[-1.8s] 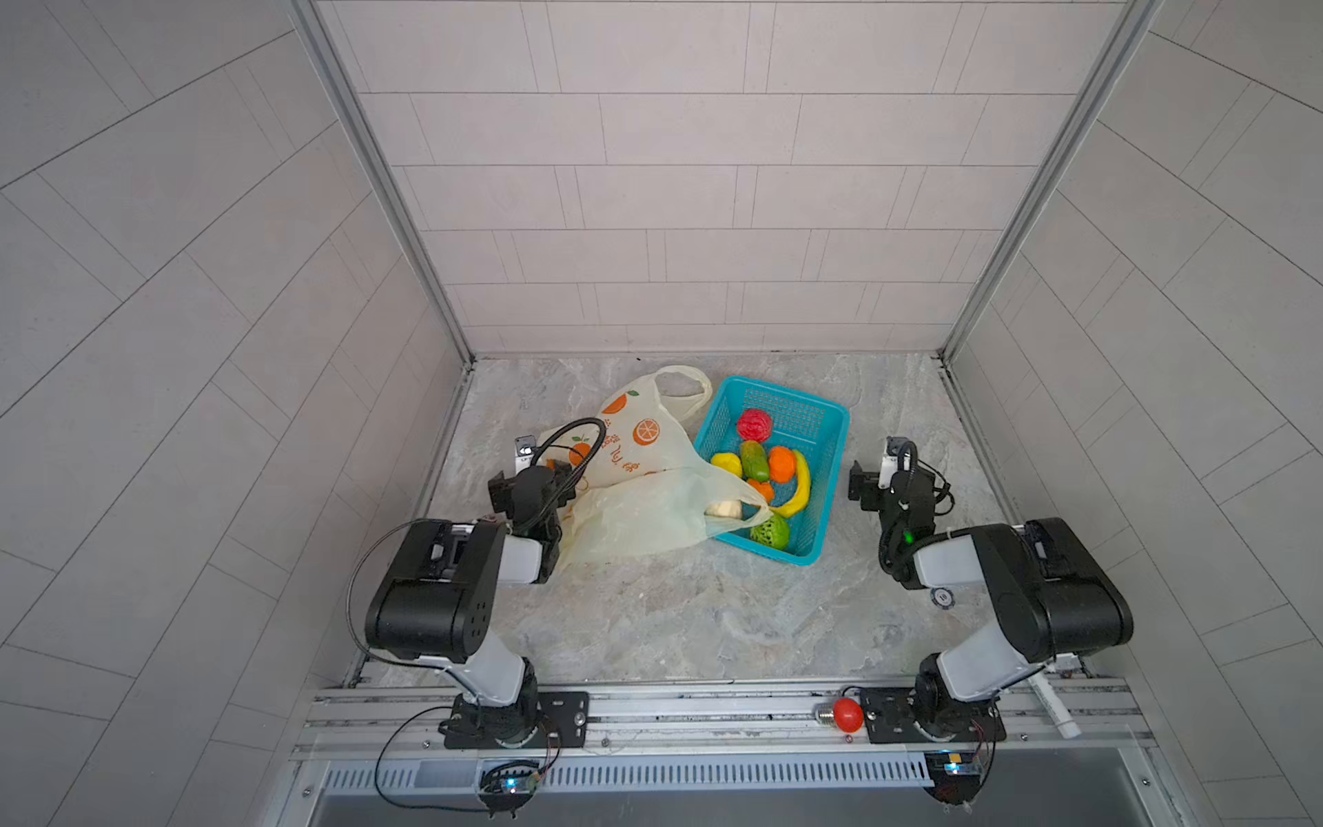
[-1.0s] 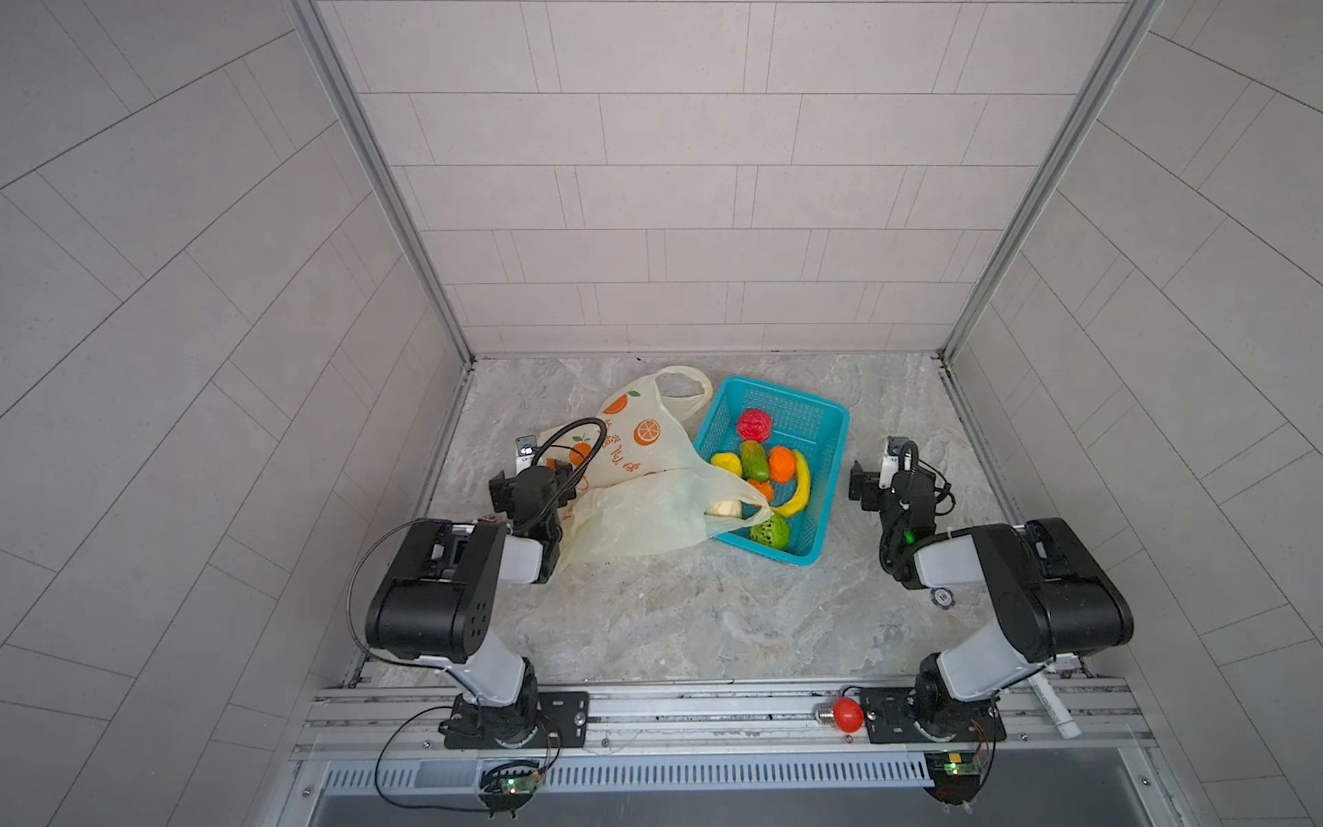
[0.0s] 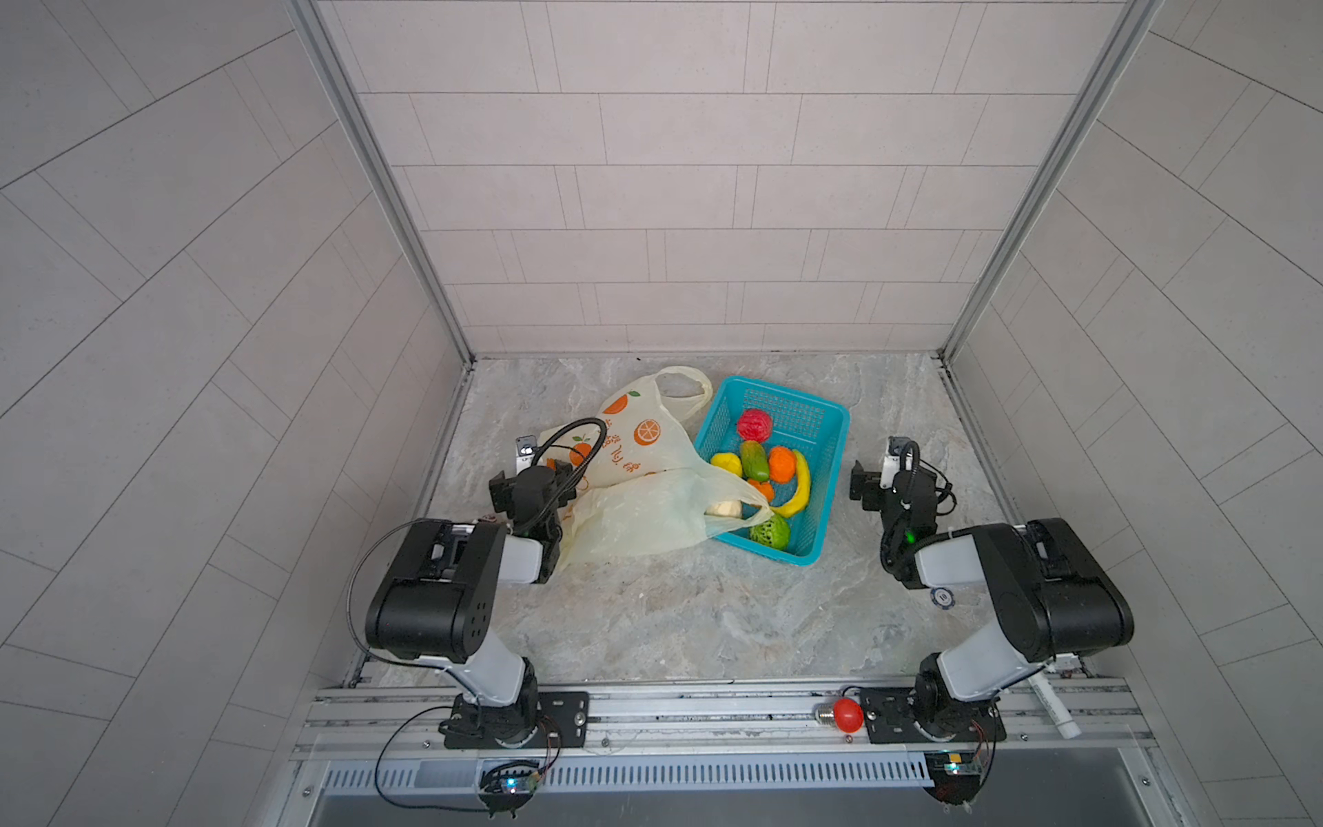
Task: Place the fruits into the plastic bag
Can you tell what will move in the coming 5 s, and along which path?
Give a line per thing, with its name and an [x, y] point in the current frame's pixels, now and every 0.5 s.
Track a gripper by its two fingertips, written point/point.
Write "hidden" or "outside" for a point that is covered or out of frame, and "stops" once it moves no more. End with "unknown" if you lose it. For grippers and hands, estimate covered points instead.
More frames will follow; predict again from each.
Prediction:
cream plastic bag: [641, 478] [641, 478] [641, 478] [641, 478] [639, 476] [634, 474] [647, 461] [659, 456] [647, 462] stops
left gripper: [517, 471]/[558, 467] [549, 448]/[590, 447] [581, 424]/[622, 426] [627, 429]/[662, 434] [660, 439]/[681, 443] [647, 439]/[653, 442] [632, 414]/[635, 419] [631, 402]/[633, 408] stops
right gripper: [856, 494]/[858, 467] [827, 482]/[828, 455] [798, 470]/[798, 443] [789, 474]/[791, 449] [787, 480]/[789, 454] [786, 474]/[786, 448] [783, 467]/[778, 437] [767, 497]/[764, 469] [758, 534]/[766, 508] [760, 543]/[776, 518] [762, 534]/[777, 512]

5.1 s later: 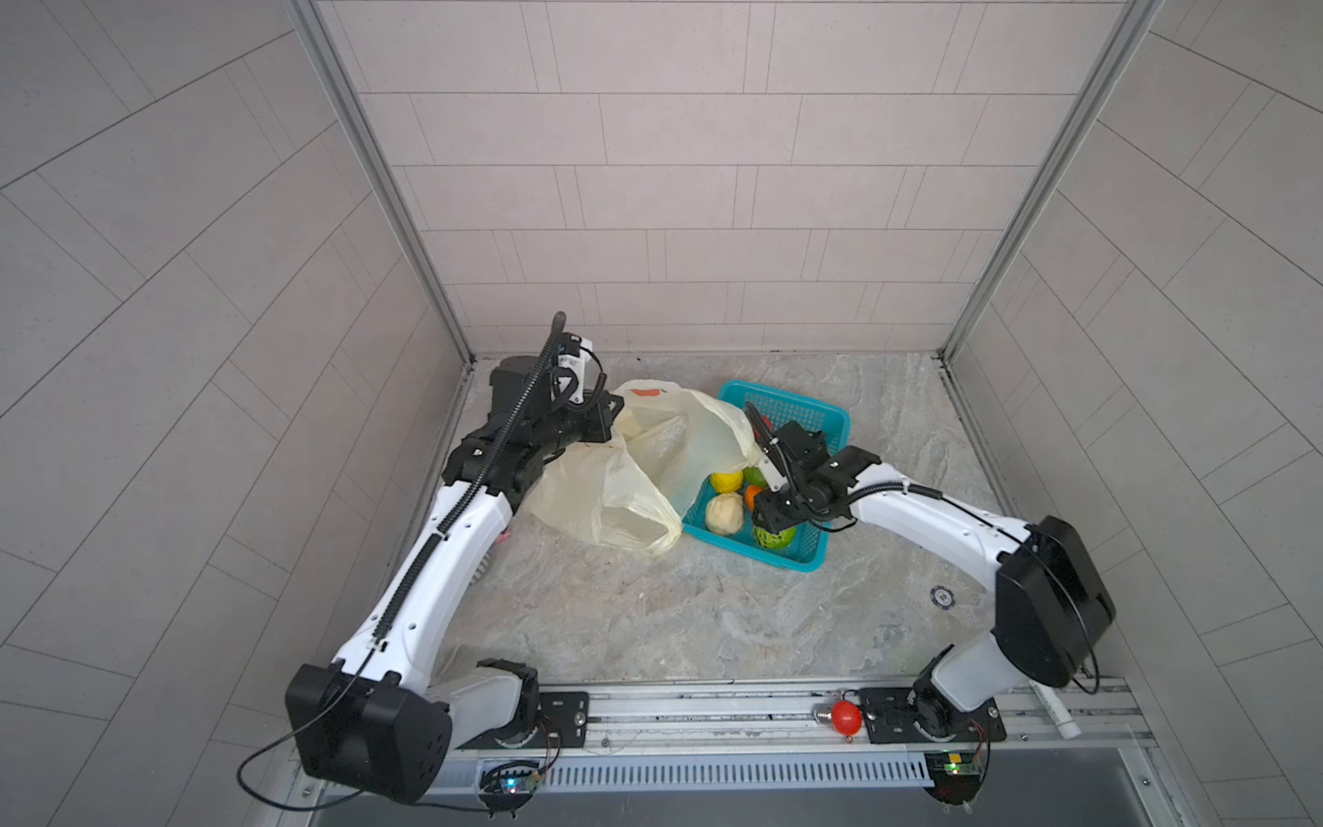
bumpy green fruit: [775, 531] [734, 491] [691, 467] hidden [639, 453] [636, 452] stops
right gripper: [763, 531]/[777, 511] [719, 487]/[742, 468] [674, 463]/[702, 445] [648, 465]/[669, 445] [678, 461]/[678, 435] [736, 452]/[720, 423] [788, 443]/[766, 413] [809, 457]/[801, 432] [784, 467]/[795, 453] [770, 477]/[796, 469] [765, 475]/[789, 466]

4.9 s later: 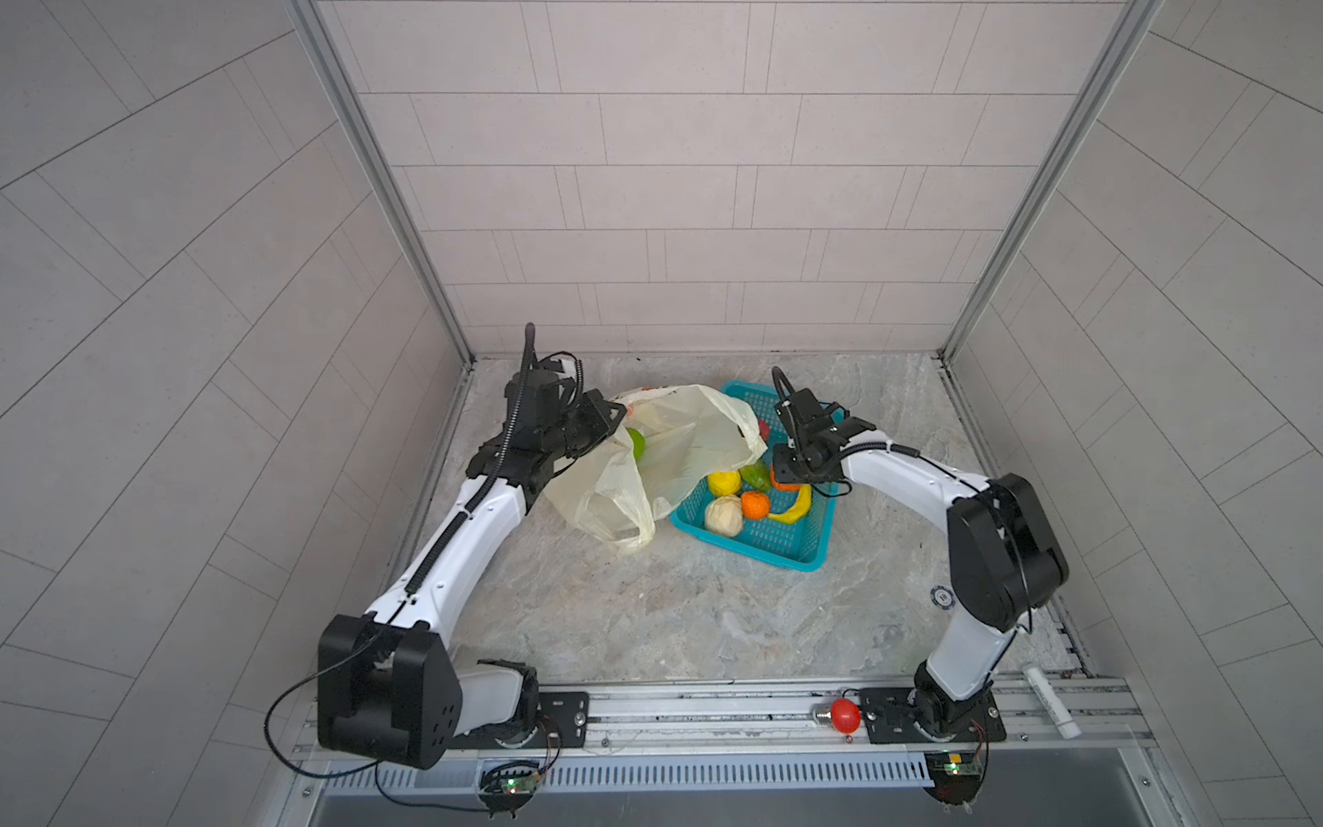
teal basket: [763, 473] [764, 473] [764, 473] [765, 473] [765, 473] [765, 473] [765, 473] [844, 461] [868, 459] stops
orange fruit: [786, 476] [742, 470] [699, 465] [655, 459] hidden hidden hidden hidden hidden hidden hidden
orange fruit: [755, 504] [755, 504] [755, 504] [755, 504] [755, 504] [755, 504] hidden hidden hidden hidden [858, 473]
round beige fruit: [724, 517] [724, 517] [724, 517] [724, 517] [724, 517] [724, 517] hidden hidden hidden hidden [823, 473]
green-yellow mango: [755, 471] hidden hidden hidden hidden [763, 476] hidden [839, 440] [870, 451] stops
yellow lemon: [724, 480] [724, 480] [724, 480] [724, 480] [724, 480] [724, 480] hidden hidden [841, 445] stops
yellow banana: [798, 496] [798, 496] [798, 496] [798, 496] [798, 496] [798, 496] [798, 493] hidden [901, 482] stops
red fruit: [755, 428] hidden hidden hidden hidden hidden [752, 432] [838, 421] [884, 430] stops
right gripper: [773, 476]/[798, 467] [731, 471]/[754, 459] [689, 466]/[710, 451] [647, 461]/[666, 442] [664, 466]/[666, 439] [690, 486]/[681, 463] [704, 544]/[697, 530] [771, 525]/[765, 513] [751, 514]/[729, 492] [719, 504]/[700, 482] [699, 494]/[682, 473]

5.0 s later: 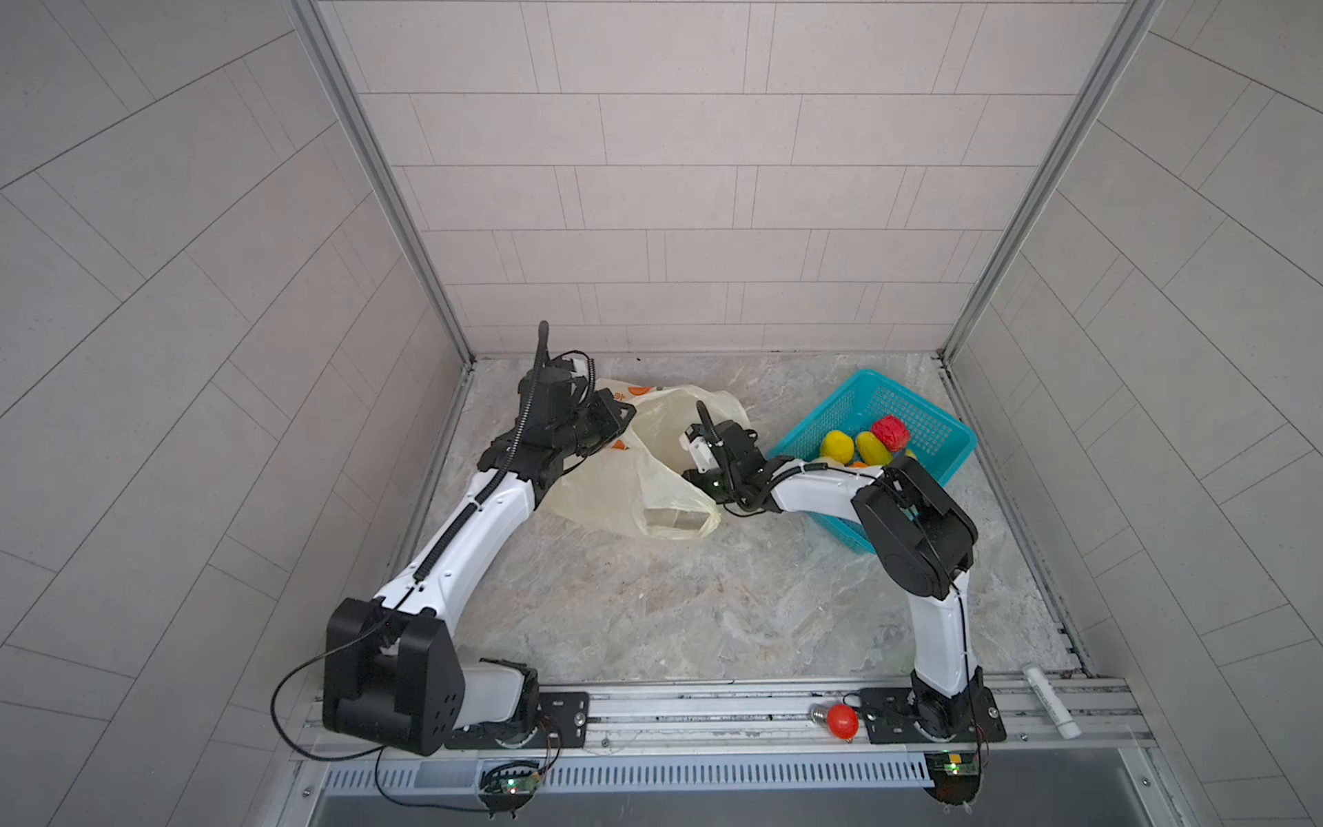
cream plastic bag: [643, 459] [671, 433] [697, 430] [707, 445] [716, 448] [717, 449] [717, 449] [717, 449] [715, 451] [717, 454] [721, 465]
round beige fruit: [823, 473] hidden [819, 476] [821, 476] [821, 476] [821, 475] [821, 473] [829, 457] [767, 462] [720, 489] hidden
left gripper: [635, 405]/[637, 411] [637, 398]/[639, 405] [633, 403]/[635, 409] [624, 416]/[624, 436] [653, 419]/[643, 442] [659, 422]/[647, 442] [661, 424]/[649, 442] [659, 426]/[651, 445] [661, 427]/[656, 438] stops
right gripper: [699, 494]/[682, 473] [723, 463]/[710, 432] [769, 467]/[759, 434] [833, 467]/[821, 422] [828, 467]/[828, 436] [822, 476]/[821, 446] [817, 486]/[812, 455] [831, 469]/[819, 445] [766, 477]/[753, 454] [721, 504]/[702, 482] [719, 516]/[695, 493]

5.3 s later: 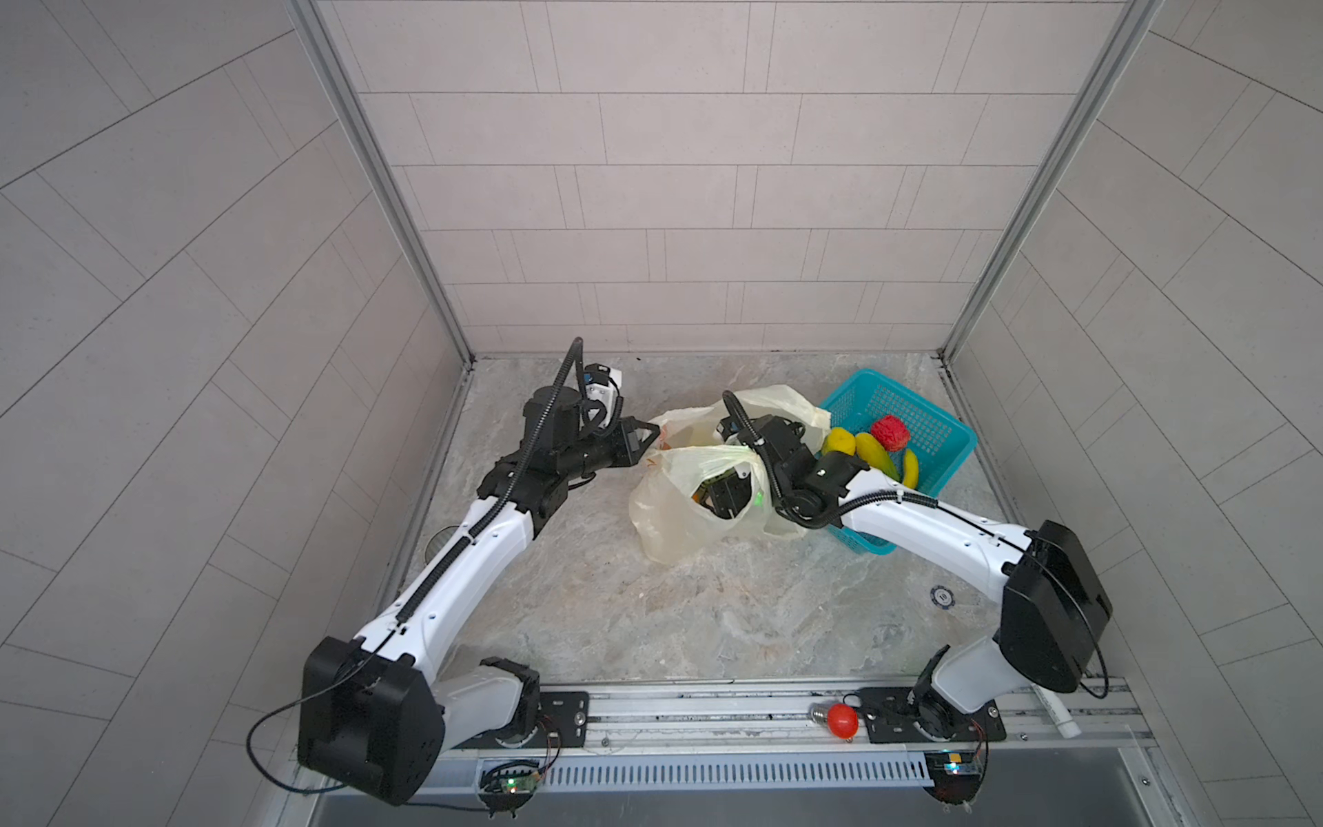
orange fruit: hidden hidden hidden [856, 478] [854, 476] [849, 473] [848, 468] [852, 438] [819, 406] [733, 481] [745, 480]
right gripper: [719, 517]/[695, 492] [740, 513]/[714, 482] [796, 499]/[789, 462] [855, 474]/[857, 443] [841, 479]/[847, 450] [835, 481]/[852, 459] [835, 474]/[856, 455] [839, 448]/[854, 428] [812, 427]/[802, 404] [735, 501]/[717, 486] [747, 501]/[728, 482]

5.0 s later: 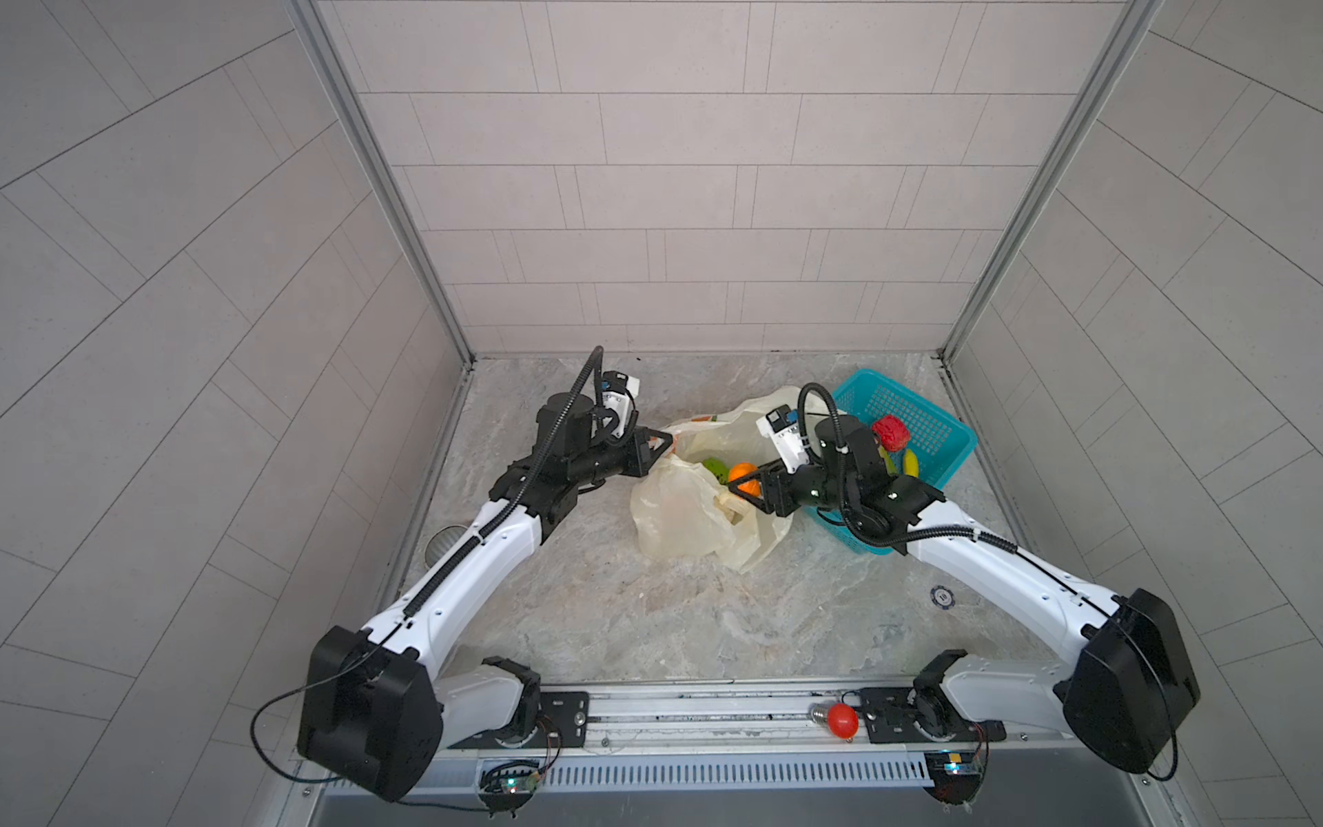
orange fruit: [746, 480] [759, 459] [750, 469] hidden [733, 511] stops
green-yellow mango: [876, 461] hidden [876, 461] [876, 461] [876, 461] [876, 461] [876, 462] [876, 466] [872, 469] [869, 445] [858, 356]
right gripper: [748, 500]/[730, 482] [763, 482]/[744, 459] [752, 502]/[734, 479] [752, 524]/[736, 496] [771, 501]/[749, 466] [834, 453]/[814, 407] [861, 448]/[872, 418] [857, 456]/[877, 440] [855, 461]/[881, 453] [855, 442]/[881, 436] [833, 368]/[866, 370]

